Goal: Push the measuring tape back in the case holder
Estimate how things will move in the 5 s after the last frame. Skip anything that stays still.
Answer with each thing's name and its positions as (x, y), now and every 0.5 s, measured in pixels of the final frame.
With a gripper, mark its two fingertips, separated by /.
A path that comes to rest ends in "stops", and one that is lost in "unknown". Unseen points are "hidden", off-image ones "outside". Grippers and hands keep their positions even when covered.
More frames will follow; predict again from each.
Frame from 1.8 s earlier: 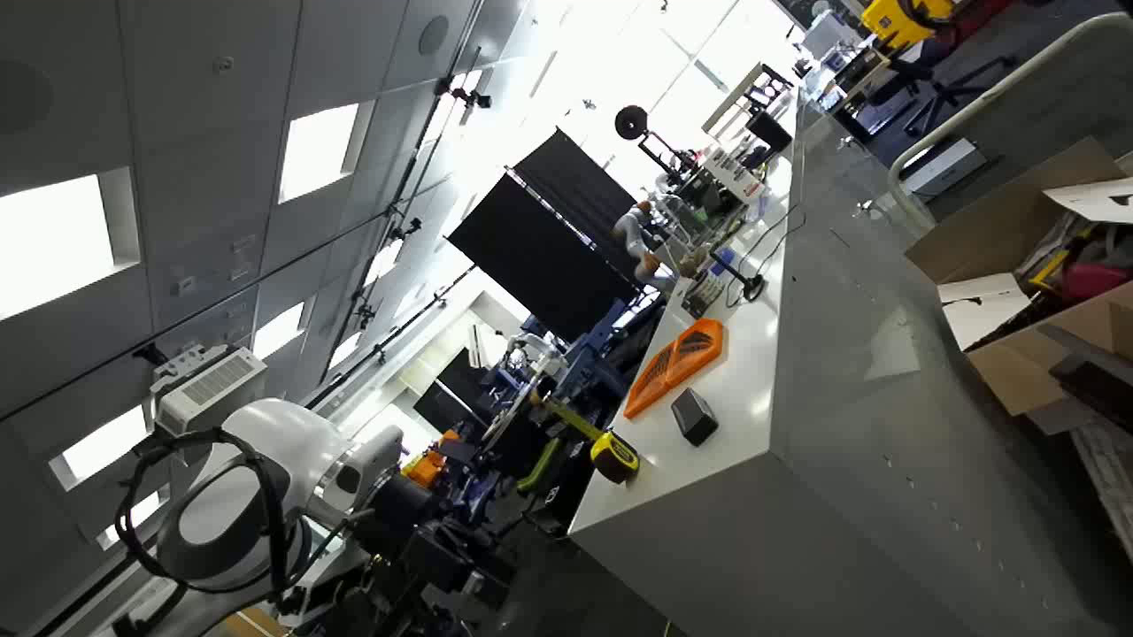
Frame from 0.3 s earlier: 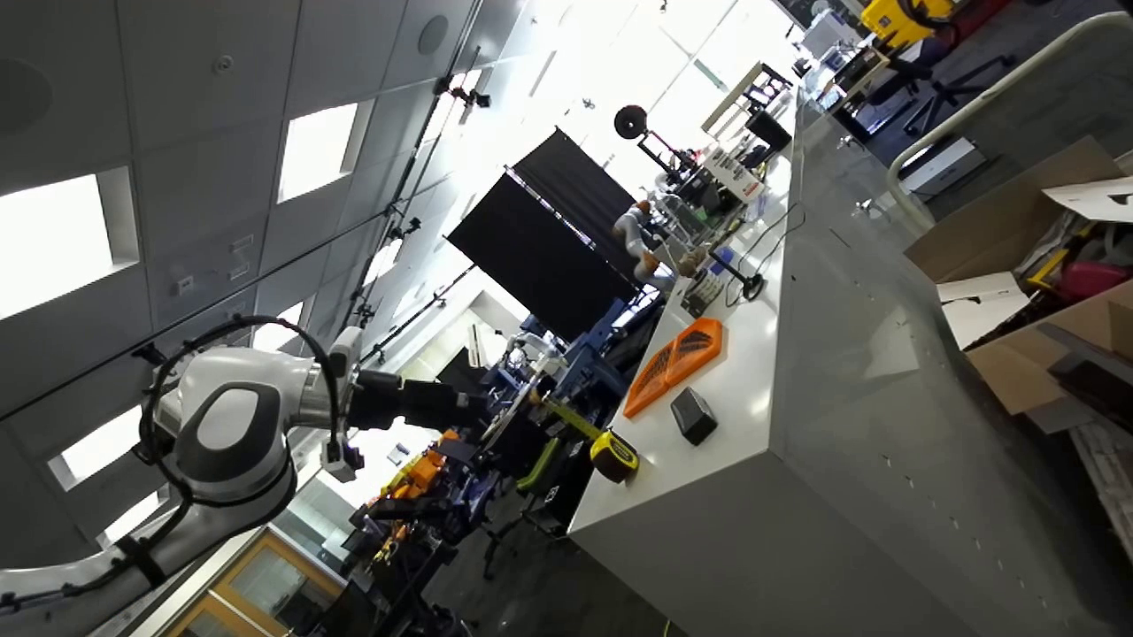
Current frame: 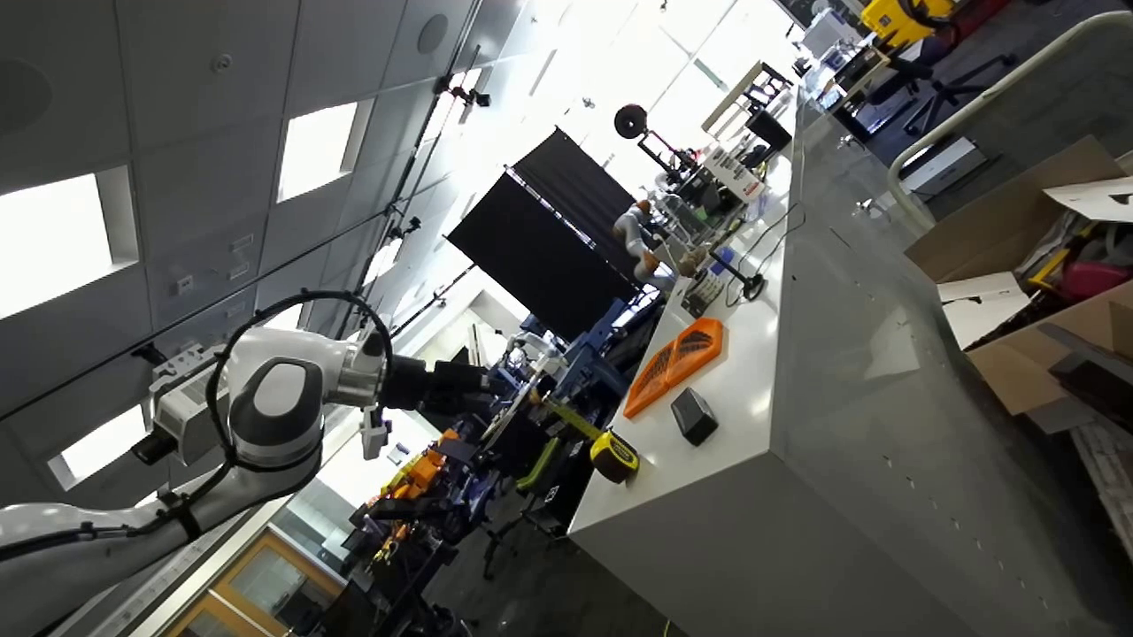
gripper: (504, 388)/(488, 408) (499, 386)/(485, 407) (483, 373)/(468, 395) (487, 366)/(471, 390) (507, 361)/(489, 385) (523, 368)/(511, 383) (517, 373)/(517, 374) (518, 375)/(518, 375) (523, 383)/(523, 383) (529, 390)/(529, 390) (535, 397)/(535, 397)

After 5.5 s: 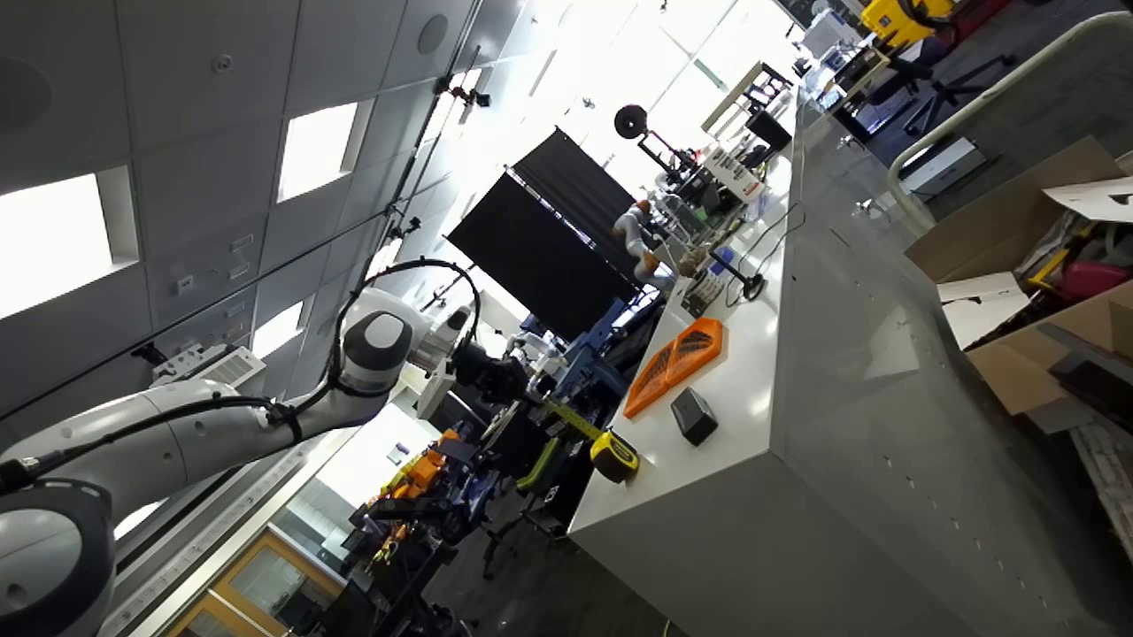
yellow measuring tape blade: (572, 418) (572, 418) (573, 418) (574, 419) (577, 421) (580, 424) (583, 426) (586, 428) (590, 431) stops
gripper: (540, 403)/(540, 403) (541, 404)/(541, 405) (542, 404)/(542, 404) (546, 405)/(546, 406) (550, 410)/(550, 410) (555, 414)/(555, 415) (560, 418)/(560, 418) (565, 425)/(565, 425) (569, 426)/(568, 426) (576, 433)/(576, 433) (580, 438)/(580, 438)

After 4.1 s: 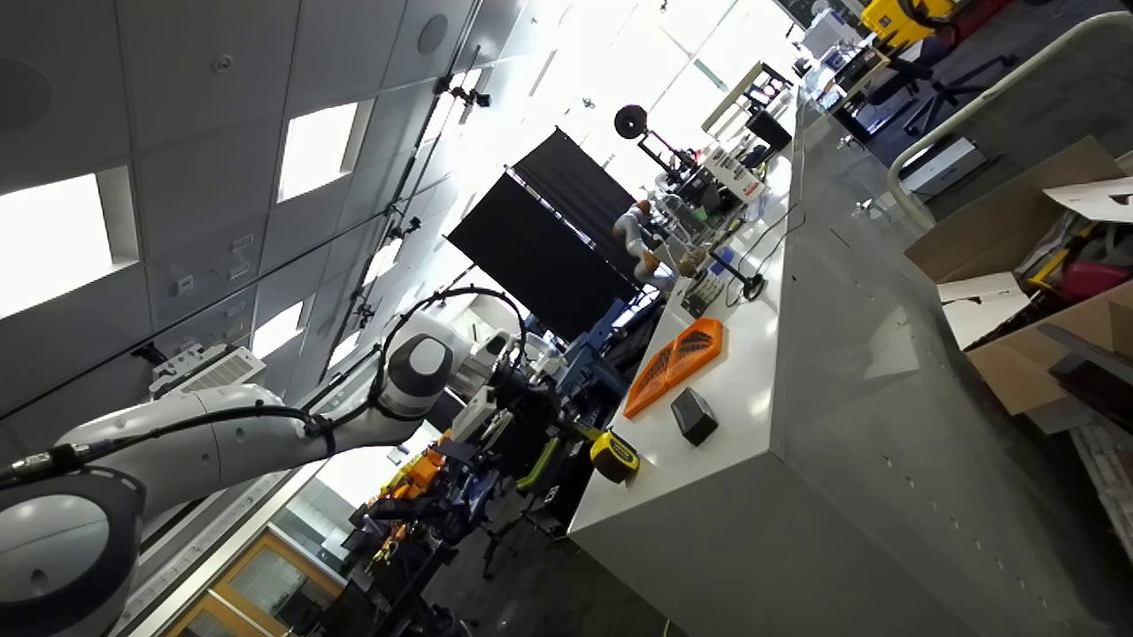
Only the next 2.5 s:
gripper: (572, 429)/(571, 429) (576, 434)/(576, 434) (582, 438)/(582, 439) (593, 443)/(593, 443) (589, 440)/(589, 441) (564, 430)/(564, 430)

